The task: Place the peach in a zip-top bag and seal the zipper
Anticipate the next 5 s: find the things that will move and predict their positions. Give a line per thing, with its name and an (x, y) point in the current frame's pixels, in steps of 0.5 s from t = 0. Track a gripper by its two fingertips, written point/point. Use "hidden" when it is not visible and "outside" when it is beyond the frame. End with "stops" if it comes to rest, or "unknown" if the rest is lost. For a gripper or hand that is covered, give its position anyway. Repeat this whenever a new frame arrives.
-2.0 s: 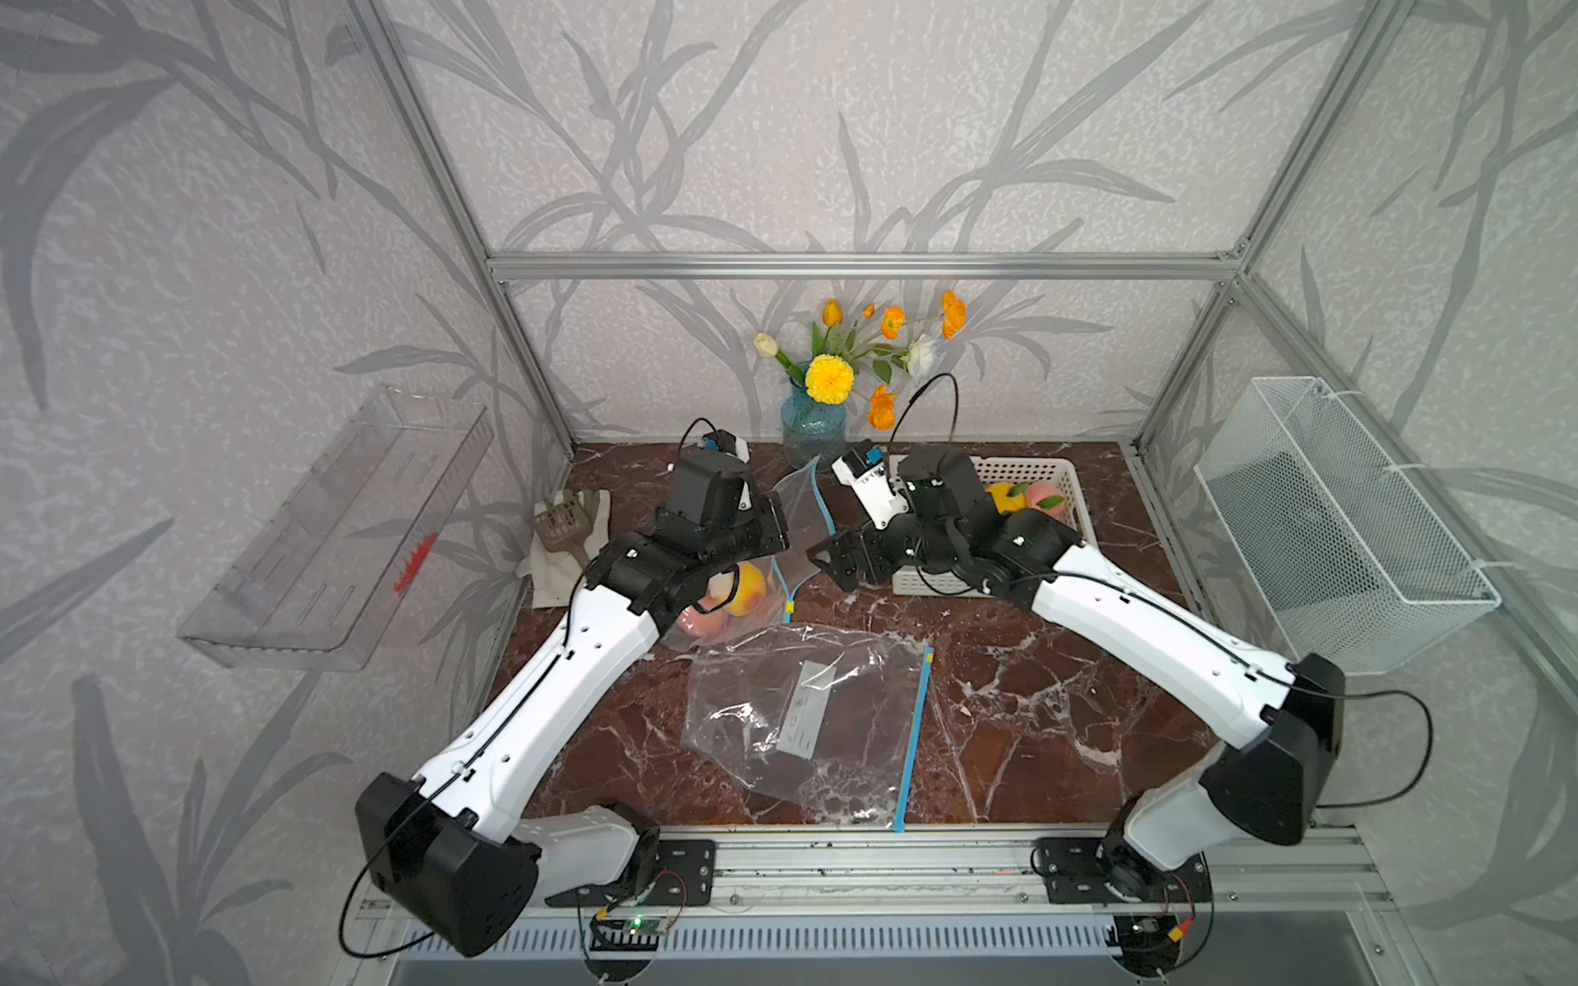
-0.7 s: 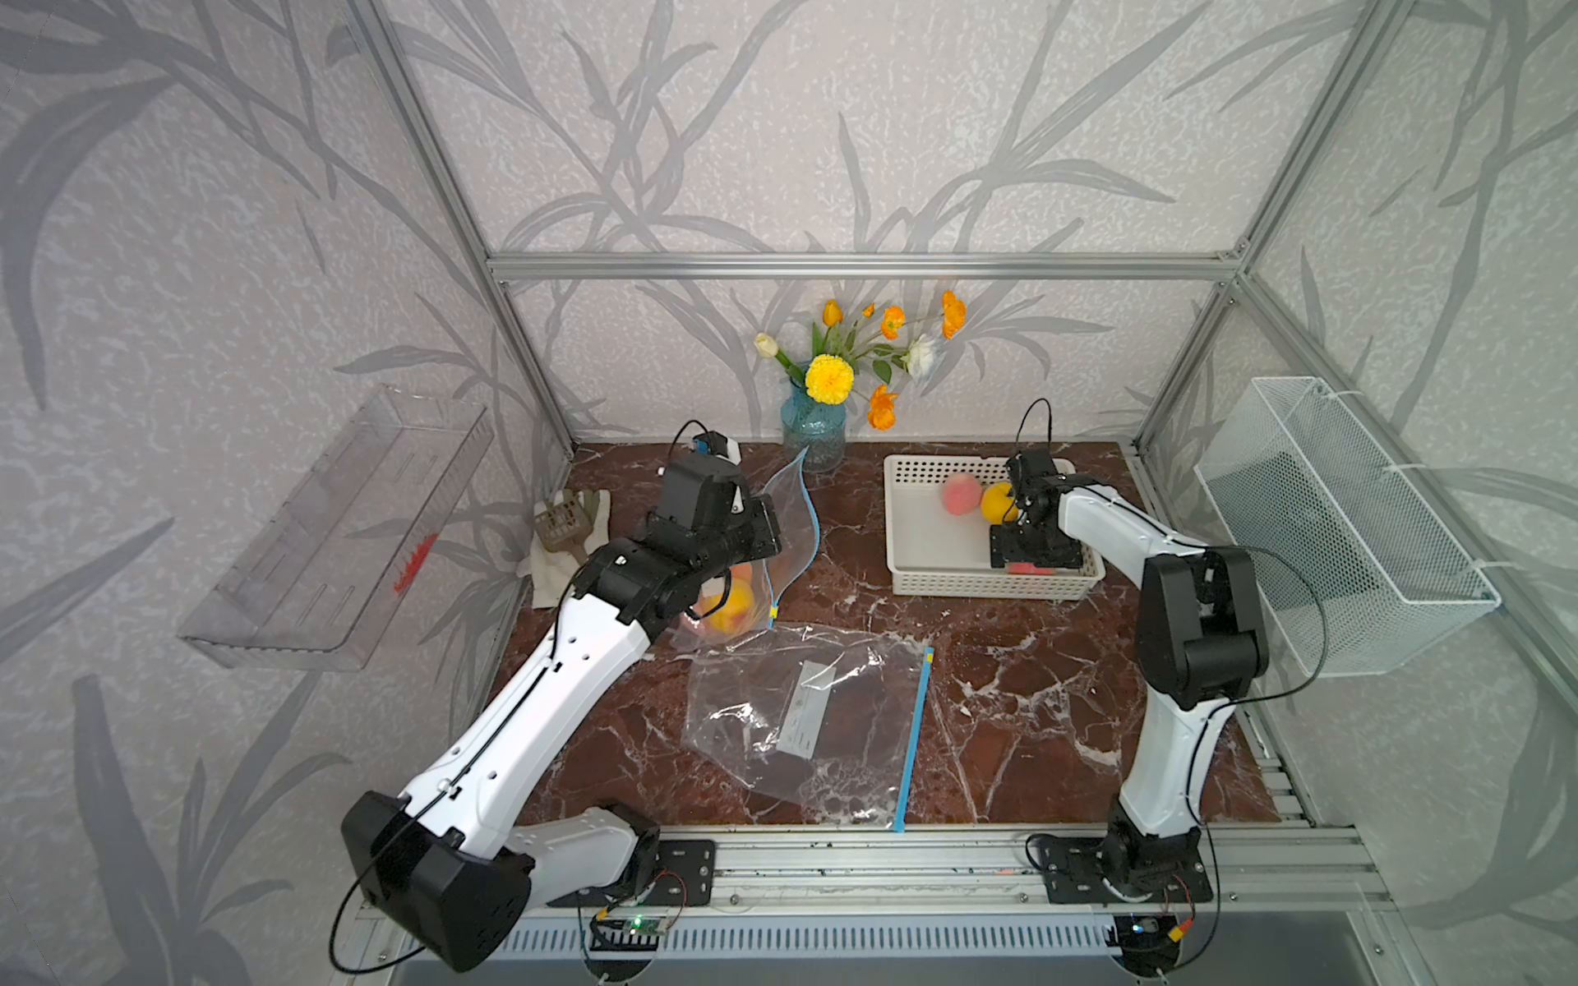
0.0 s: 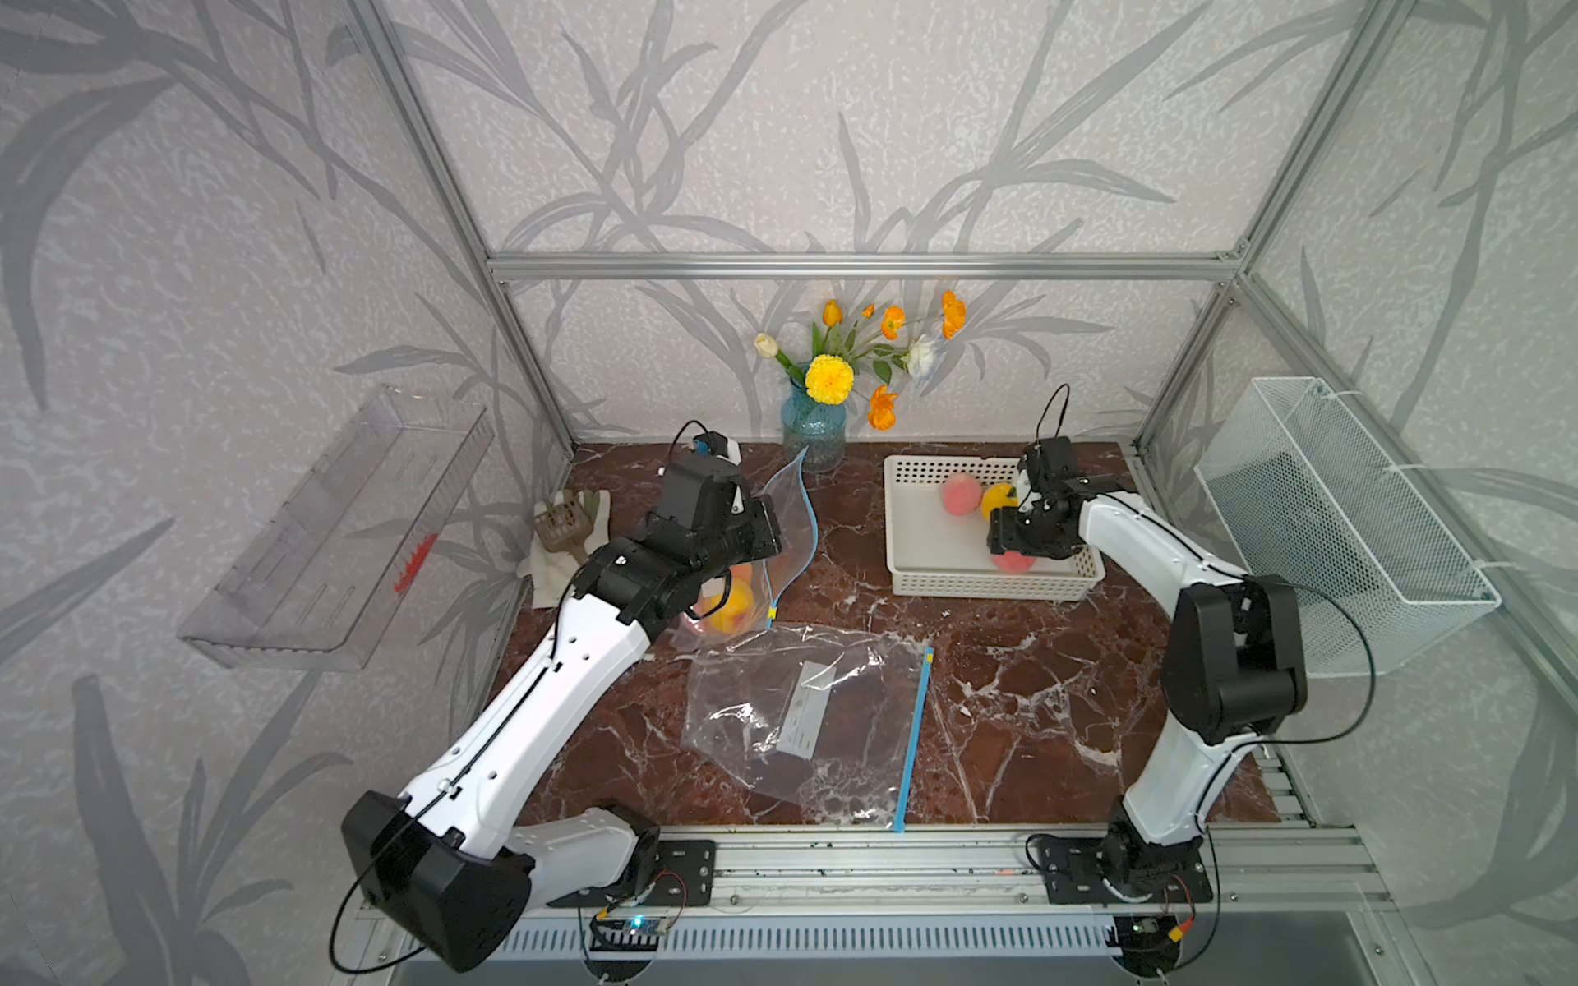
zip-top bag with fruit: (747, 557) (750, 558) (752, 560) (752, 562) (752, 564) (754, 564) (753, 531) (775, 495) (819, 532) (819, 540) (806, 552)
pink peach: (1013, 552) (952, 516) (853, 518) (811, 532) (814, 550) (769, 577) (758, 532) (786, 500) (833, 547) (831, 542) (828, 569)
yellow fruit: (730, 594) (733, 594) (735, 594) (735, 597) (732, 599) (727, 604) (735, 578) (766, 548) (796, 582) (799, 584) (784, 584)
pink peach: (700, 611) (700, 611) (700, 611) (700, 611) (700, 614) (700, 614) (720, 590) (762, 567) (786, 599) stops
orange-yellow peach: (722, 611) (723, 612) (725, 614) (725, 614) (722, 616) (720, 619) (735, 594) (777, 563) (816, 579) (816, 579) (811, 592)
robot's left gripper: (770, 516)/(772, 516) (775, 519)/(776, 518) (776, 520)/(778, 520) (776, 524)/(777, 524) (772, 518)/(774, 518) (772, 520)/(774, 519) (747, 511)/(749, 510) (760, 430)/(761, 430) (811, 475)/(812, 476) (821, 489)/(822, 490) (804, 501)/(806, 503)
robot's right gripper: (990, 543)/(1030, 547) (941, 510)/(971, 513) (842, 519)/(864, 505) (799, 535)/(820, 520) (801, 552)/(826, 536) (789, 561)/(821, 539) (805, 543)/(844, 515) (848, 523)/(895, 502) (905, 517)/(952, 494) (888, 518)/(915, 470) (858, 538)/(862, 501)

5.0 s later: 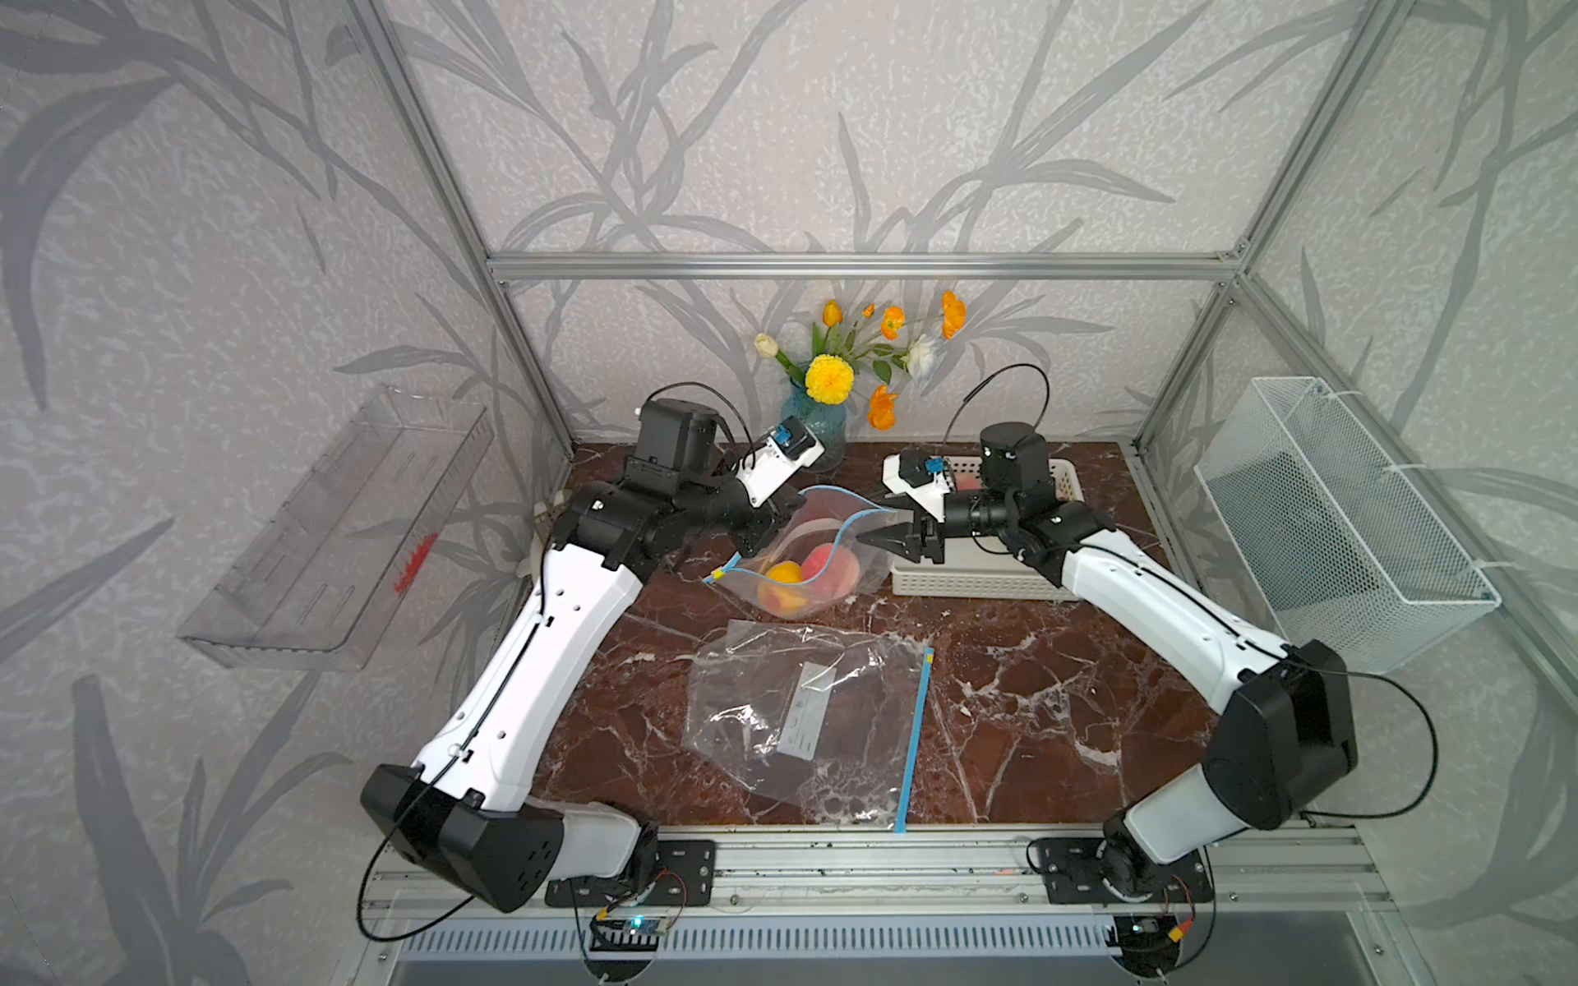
zip-top bag with fruit: (806, 552) (837, 558) (843, 556) (850, 551) (853, 551) stops
pink peach: (828, 569) (861, 567) (860, 585) stops
yellow fruit: (784, 584) (805, 586) (811, 581) (817, 577) (819, 579) (821, 584) (824, 587) (826, 587) (821, 579) stops
pink peach: (782, 597) (825, 603) (831, 602) (837, 601) (839, 602) (841, 604) (843, 606) (846, 606) (838, 604) stops
orange-yellow peach: (811, 592) (858, 600) (882, 603) (889, 606) (893, 606) (893, 606) (895, 606) (900, 606) (890, 606) (873, 604) (875, 604)
robot's left gripper: (804, 501)/(806, 503) (763, 455)/(816, 496) (697, 503)/(761, 513) (717, 531)/(770, 532) (755, 504)/(796, 520) (767, 521)/(787, 536) (761, 521)/(780, 536) (772, 539)/(773, 540) (771, 521)/(772, 522) (781, 514)/(782, 515) (787, 522)/(788, 523)
robot's right gripper: (858, 537)/(862, 502) (874, 527)/(875, 525) (889, 529)/(890, 528) (898, 524)/(899, 523) (905, 524)/(905, 523) (905, 527)/(905, 526) (908, 530)/(909, 528) (910, 533)/(911, 532) (914, 537)/(937, 506) (847, 514)/(864, 464) (787, 528)/(785, 493)

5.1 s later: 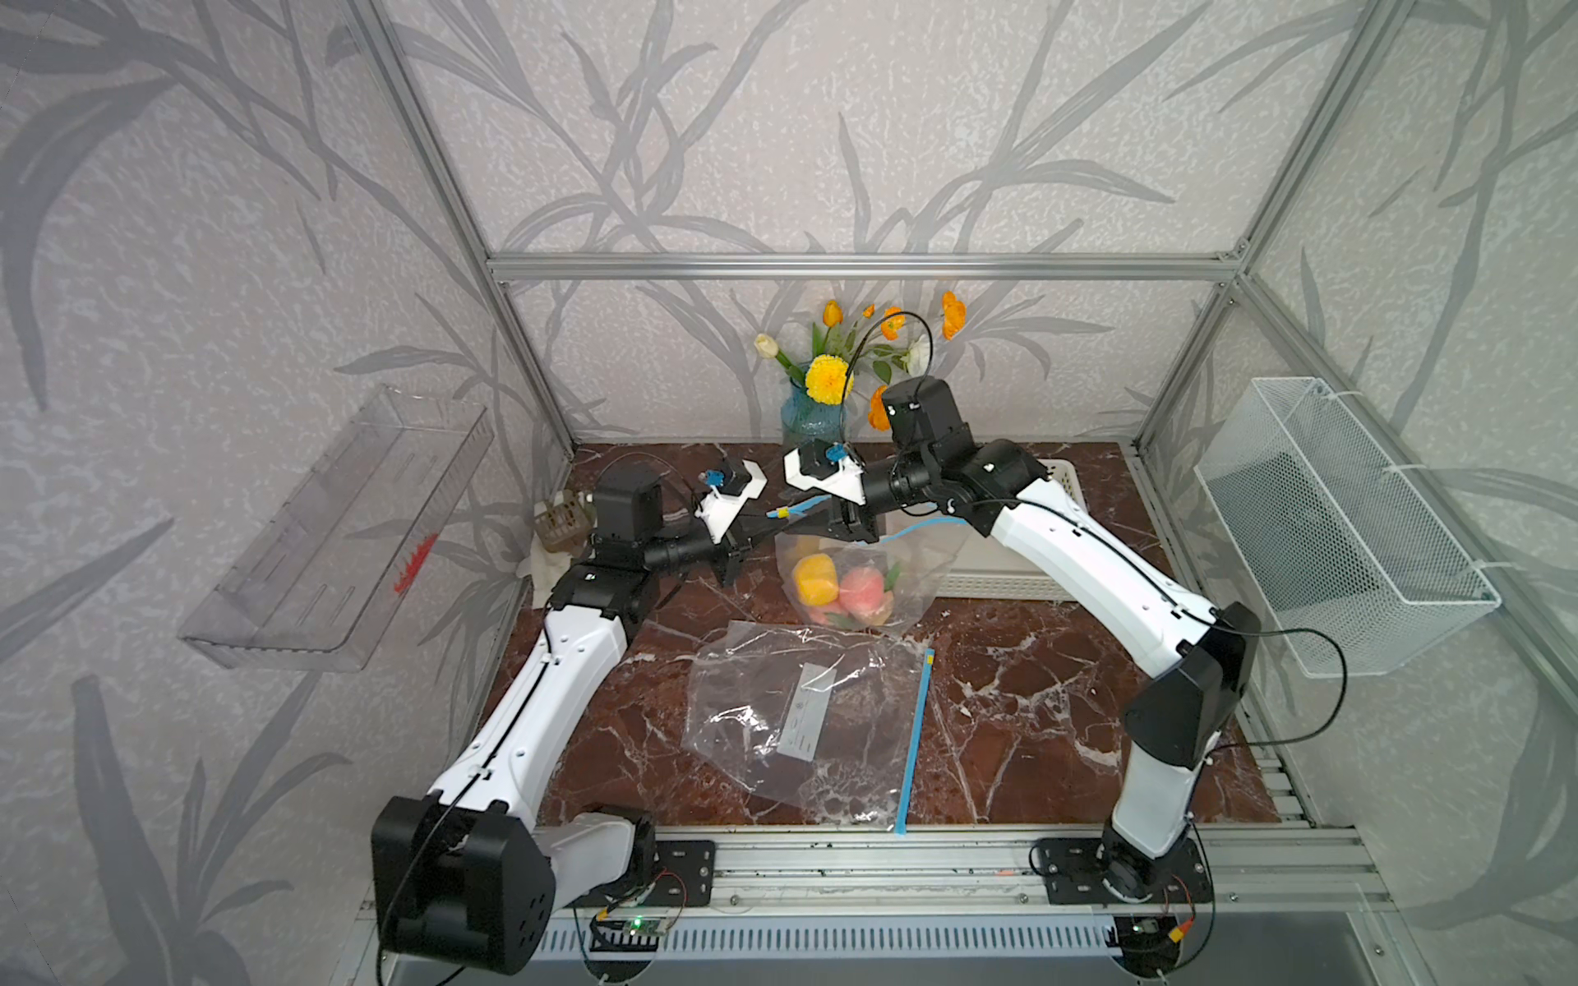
zip-top bag with fruit: (863, 560) (864, 560) (865, 560) (864, 560) (856, 560) (852, 558) (851, 554) (839, 544) (803, 533) (743, 527) (682, 522)
pink peach: (863, 589) (866, 589) (868, 589) (868, 589) (868, 588) (868, 585) (867, 583) (857, 576) (825, 562) (765, 539) (704, 516)
pink peach: (831, 604) (832, 604) (833, 604) (833, 605) (830, 608) (828, 613) (828, 616) (820, 613) (793, 603) (747, 585) (700, 567)
orange-yellow peach: (875, 604) (875, 604) (875, 604) (875, 604) (874, 603) (873, 603) (873, 604) (864, 603) (836, 593) (784, 567) (731, 542)
robot's left gripper: (787, 522)/(788, 524) (789, 524)/(790, 525) (787, 521)/(788, 522) (779, 521)/(779, 522) (771, 512)/(772, 513) (765, 508)/(766, 509) (764, 506)/(765, 507) (758, 502)/(759, 504) (708, 441)/(709, 442) (591, 444)/(631, 433) (598, 494)/(666, 472)
robot's right gripper: (785, 529)/(782, 497) (782, 521)/(779, 495) (780, 521)/(779, 513) (787, 521)/(786, 514) (831, 509)/(831, 502) (896, 492)/(897, 486) (939, 481)/(942, 475) (948, 477)/(959, 460) (948, 464)/(982, 435) (943, 508)/(977, 495) (928, 601)/(965, 602)

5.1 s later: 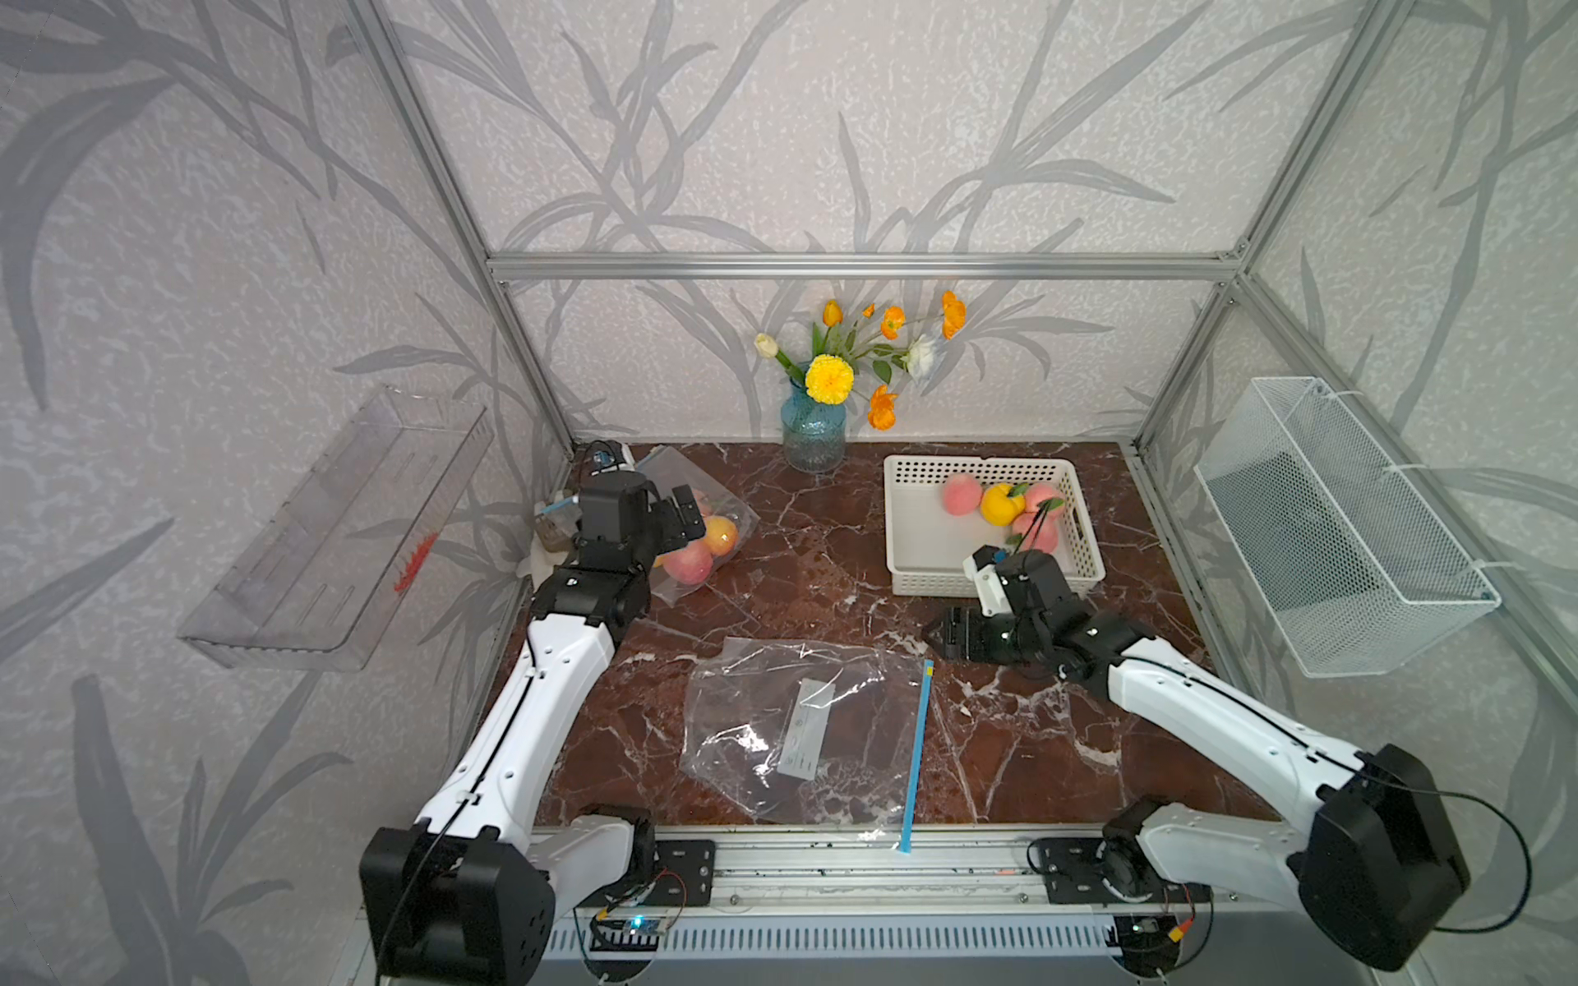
empty zip-top bag: (809, 737) (809, 737) (809, 737) (799, 732) (793, 729) (790, 726) (796, 684) (804, 640) stops
robot's left gripper: (621, 514)/(687, 494) (744, 592)/(795, 582) (784, 651)/(828, 641) (771, 664)/(817, 654) (759, 667)/(805, 656) (755, 666)/(804, 655) (747, 615)/(805, 612) (809, 606)/(868, 617) (822, 626)/(881, 650) (817, 611)/(869, 627) (817, 595)/(876, 614)
robot's right gripper: (923, 634)/(961, 638) (925, 703)/(949, 711) (915, 712)/(933, 718) (905, 706)/(918, 710) (886, 687)/(898, 692) (884, 687)/(888, 688) (870, 640)/(871, 640) (873, 590)/(875, 591) stops

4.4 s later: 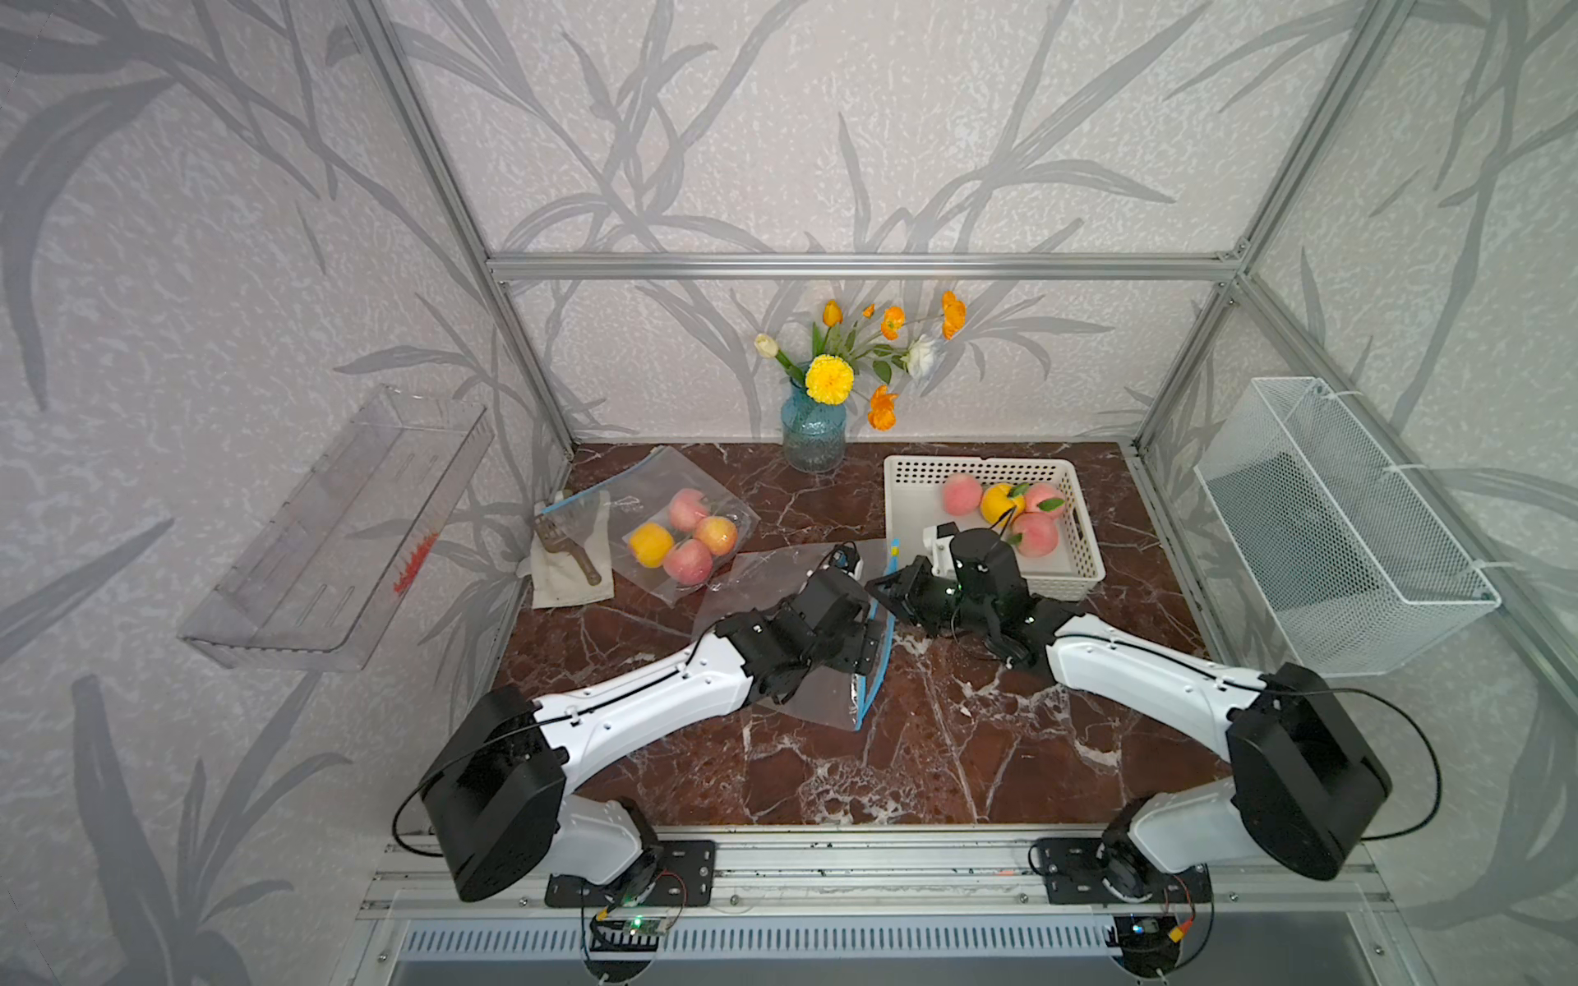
robot's left gripper: (819, 615)/(873, 633) (818, 595)/(875, 613) (817, 609)/(869, 630) (819, 607)/(862, 622) (831, 614)/(850, 623) (852, 622)/(853, 623) (852, 616)/(853, 617) (851, 616)/(852, 617) (844, 606)/(863, 614) (837, 605)/(839, 605) (831, 584)/(833, 584)
robot's right gripper: (868, 586)/(868, 587) (866, 589)/(867, 590) (863, 594)/(864, 595) (864, 596)/(864, 598) (862, 597)/(863, 598) (855, 584)/(870, 601) (872, 594)/(893, 609) (873, 603)/(879, 607) (874, 603)/(876, 604) (881, 608)/(884, 609) (878, 588)/(895, 590)

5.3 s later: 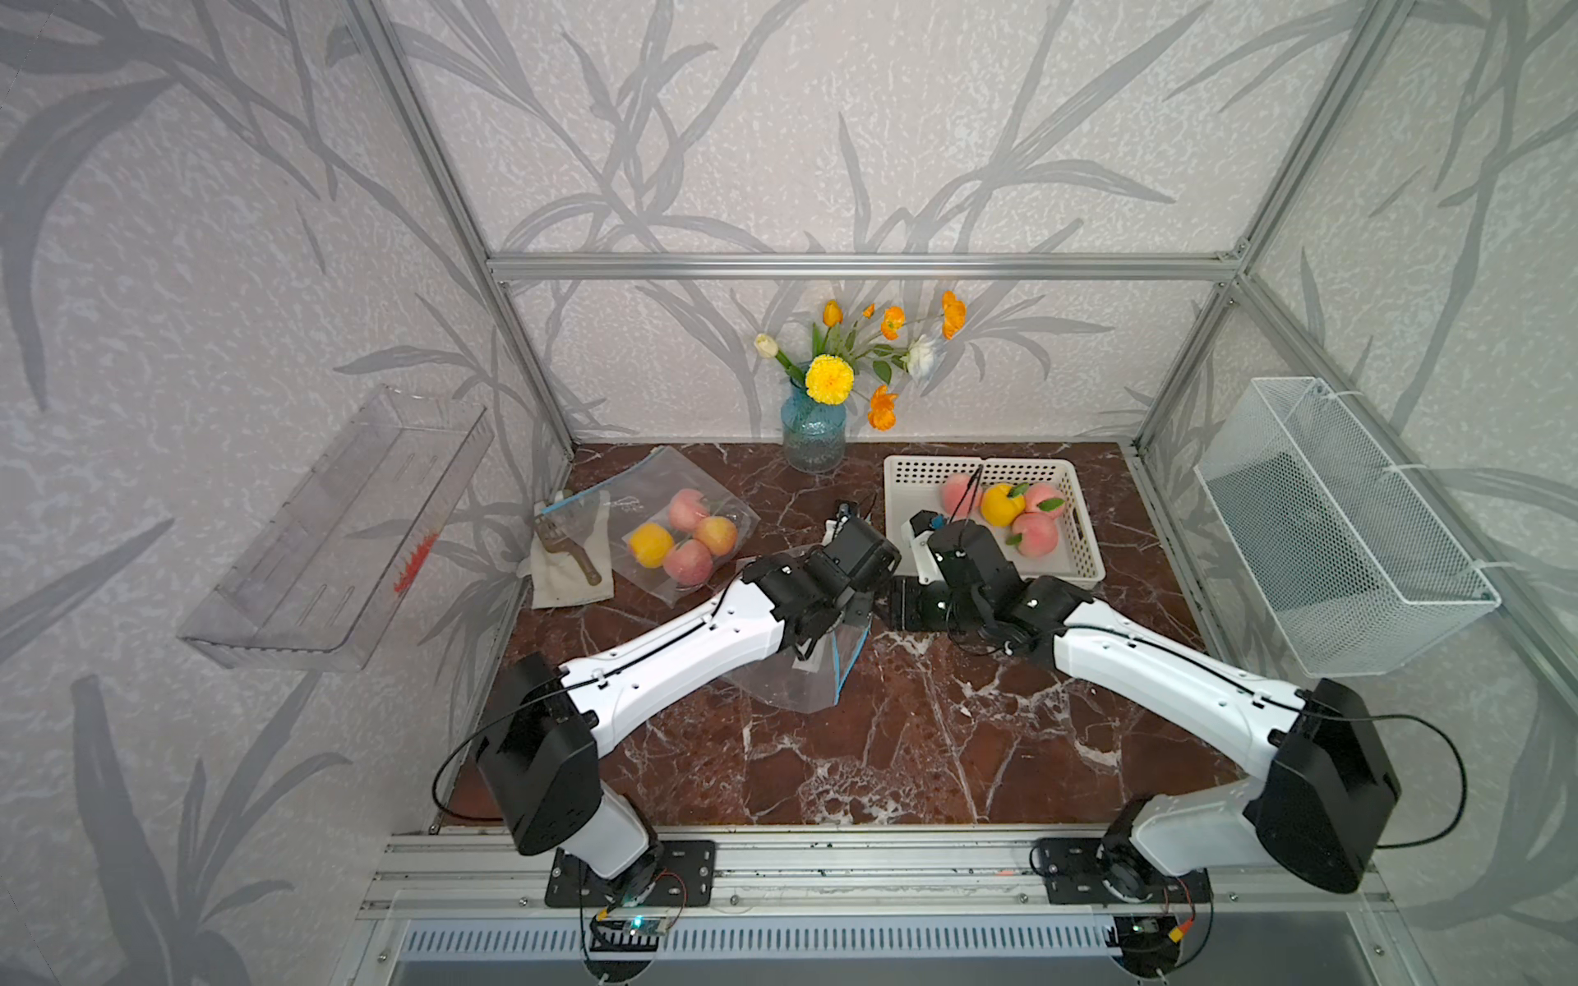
pink peach with leaf: (1033, 532) (1033, 532) (1033, 532) hidden hidden (1031, 533) (1025, 540) (1012, 546) (979, 535) (907, 577) (893, 587)
robot's right gripper: (870, 601)/(891, 601) (897, 609)/(916, 610) (888, 601)/(918, 601) (968, 538)/(1026, 549) (1002, 528)/(1062, 534) (1000, 531)/(1054, 534) (1004, 535)/(1047, 537) (1001, 537)/(1041, 541) (964, 531)/(992, 536) (899, 579)/(916, 574) (882, 591)/(898, 586)

